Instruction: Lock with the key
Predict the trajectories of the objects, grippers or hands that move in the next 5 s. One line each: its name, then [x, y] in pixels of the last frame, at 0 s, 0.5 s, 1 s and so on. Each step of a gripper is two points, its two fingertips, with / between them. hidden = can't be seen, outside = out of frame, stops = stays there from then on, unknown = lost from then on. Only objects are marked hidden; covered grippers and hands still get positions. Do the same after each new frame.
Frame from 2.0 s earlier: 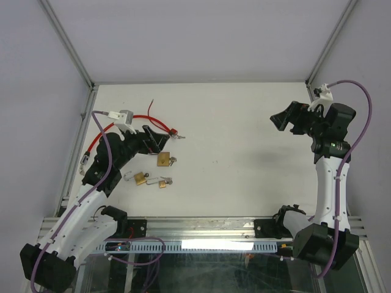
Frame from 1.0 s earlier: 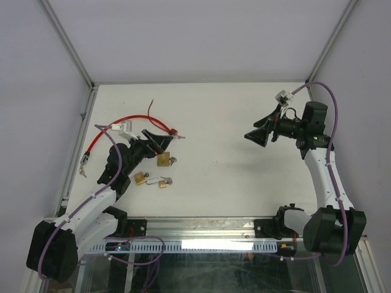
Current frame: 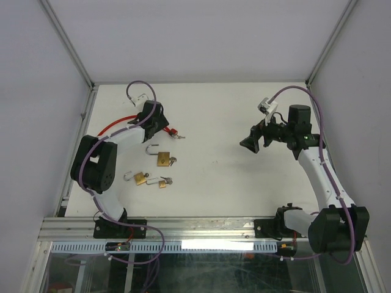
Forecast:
large brass padlock: [162, 157] [162, 157] [162, 157] [162, 157] [162, 157] [162, 157] [166, 159] [189, 164] [204, 167] [208, 166] [210, 165]
robot's left gripper: [157, 126]/[165, 122] [155, 132]/[163, 128] [150, 147]/[159, 144] [156, 160]/[171, 156] [154, 163]/[169, 161] [159, 161]/[169, 160] [162, 163]/[172, 162] [185, 168]/[195, 169] [200, 171]/[209, 172] [203, 171]/[212, 172] [205, 170]/[214, 171]
robot's right gripper: [240, 143]/[252, 129] [240, 144]/[251, 130] [235, 149]/[245, 134] [234, 151]/[243, 137] [234, 152]/[242, 137] [234, 152]/[242, 137] [231, 153]/[238, 140] [226, 152]/[232, 144] [224, 145]/[232, 147] [224, 145]/[231, 149] [221, 148]/[227, 153]

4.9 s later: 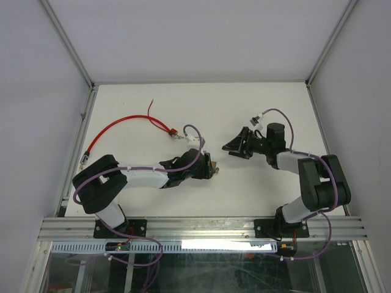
robot's left gripper: [204, 170]/[214, 171] [206, 170]/[215, 171] [209, 170]/[218, 170] [212, 170]/[221, 171] [209, 169]/[219, 170] [208, 168]/[218, 169] [207, 168]/[216, 169] [206, 168]/[215, 170] [205, 169]/[217, 171] [203, 166]/[215, 171] [193, 162]/[204, 166]
robot's right gripper: [222, 147]/[228, 152] [216, 156]/[222, 162] [211, 160]/[218, 166] [210, 160]/[217, 166] [212, 158]/[216, 161] [212, 159]/[216, 162] [211, 160]/[215, 162] [212, 162]/[213, 162] [214, 161]/[214, 161] stops

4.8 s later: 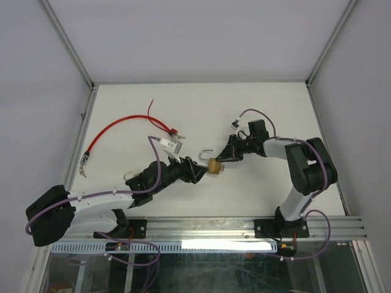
robot's left gripper: [197, 163]/[208, 167] [181, 163]/[189, 163] [182, 160]/[189, 159] [188, 158]/[194, 157] [196, 166]/[201, 165] [203, 164]/[207, 163] [207, 166]/[209, 165] [209, 167]/[209, 167] [207, 164]/[208, 165] stops
robot's right gripper: [217, 160]/[217, 160] [216, 158]/[217, 158] [216, 158]/[216, 158] [216, 156]/[216, 156] [214, 153]/[214, 153] [211, 155]/[211, 155] [211, 155]/[211, 155] [211, 157]/[211, 156] [209, 158]/[210, 156] [208, 158]/[209, 156] [207, 159]/[207, 158]

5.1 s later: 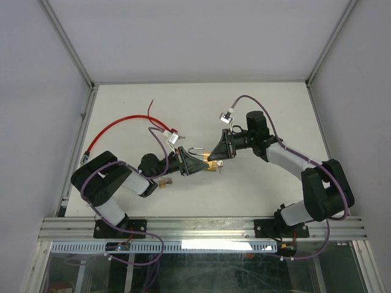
large brass padlock: [208, 161] [213, 160] [216, 164] [217, 167] [218, 169] [218, 170] [218, 171] [218, 171] [214, 174] [211, 175] [210, 173]
robot's left gripper: [208, 163]/[208, 164] [197, 168]/[199, 175] [173, 150]/[184, 169] [186, 148]/[196, 167] [200, 160]/[202, 167] [201, 167]/[202, 172] [204, 171]/[204, 174] stops
robot's right gripper: [207, 159]/[207, 159] [213, 157]/[213, 157] [216, 162]/[215, 160] [217, 166]/[217, 165] [216, 166]/[216, 165] [217, 166]/[217, 165] [217, 167]/[217, 166] [217, 169]/[217, 167] [218, 169]/[218, 161] [222, 167]/[223, 154] [226, 166]/[227, 149]

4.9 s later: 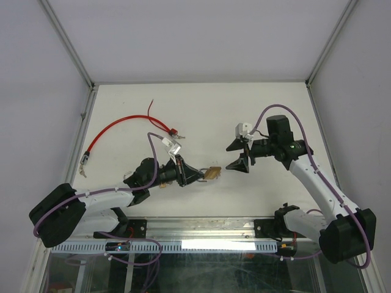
large brass padlock: [210, 173] [211, 171] [209, 162] [206, 161] hidden hidden [216, 166] [212, 171] [211, 177] [212, 180] [212, 181]
robot's left gripper: [204, 173]/[204, 174] [204, 172]/[205, 172] [205, 161]/[206, 161] [205, 157]/[206, 156] [206, 156]/[207, 156] [207, 155]/[207, 154] [206, 156]/[208, 151] [194, 159]/[202, 166] [201, 162]/[206, 181] [211, 167]/[213, 177] [216, 174]/[217, 178]
robot's right gripper: [226, 167]/[226, 150] [226, 166]/[226, 150] [214, 173]/[213, 163] [208, 169]/[209, 160] [206, 166]/[206, 165] [206, 167]/[207, 163] [212, 166]/[212, 165] [216, 172]/[216, 172] [216, 179]/[216, 179] [218, 182]/[217, 182] [218, 183]/[218, 183]

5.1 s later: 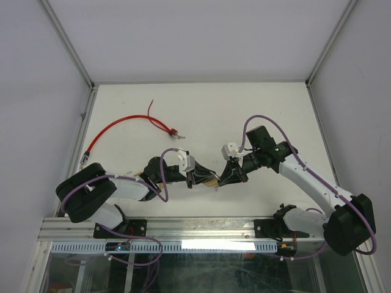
large brass padlock: [211, 181] [208, 179] [205, 175] [204, 173] [206, 175] [205, 181] [205, 179] [204, 177] stops
robot's left gripper: [216, 174]/[216, 176] [211, 171]/[211, 172] [208, 164]/[209, 165] [209, 165]/[209, 166] [203, 159]/[210, 171] [194, 156]/[199, 170] [201, 158]/[204, 175] [208, 163]/[209, 170] [206, 166]/[206, 167] [207, 167]/[207, 168] [208, 169]/[208, 170]
robot's right gripper: [218, 183]/[218, 183] [219, 179]/[216, 166] [217, 168]/[218, 151] [213, 165]/[213, 160] [214, 167]/[214, 166] [215, 168]/[214, 167] [211, 163]/[211, 162] [210, 164]/[210, 164] [213, 168]/[209, 157] [213, 169]/[210, 156] [211, 166]/[211, 165]

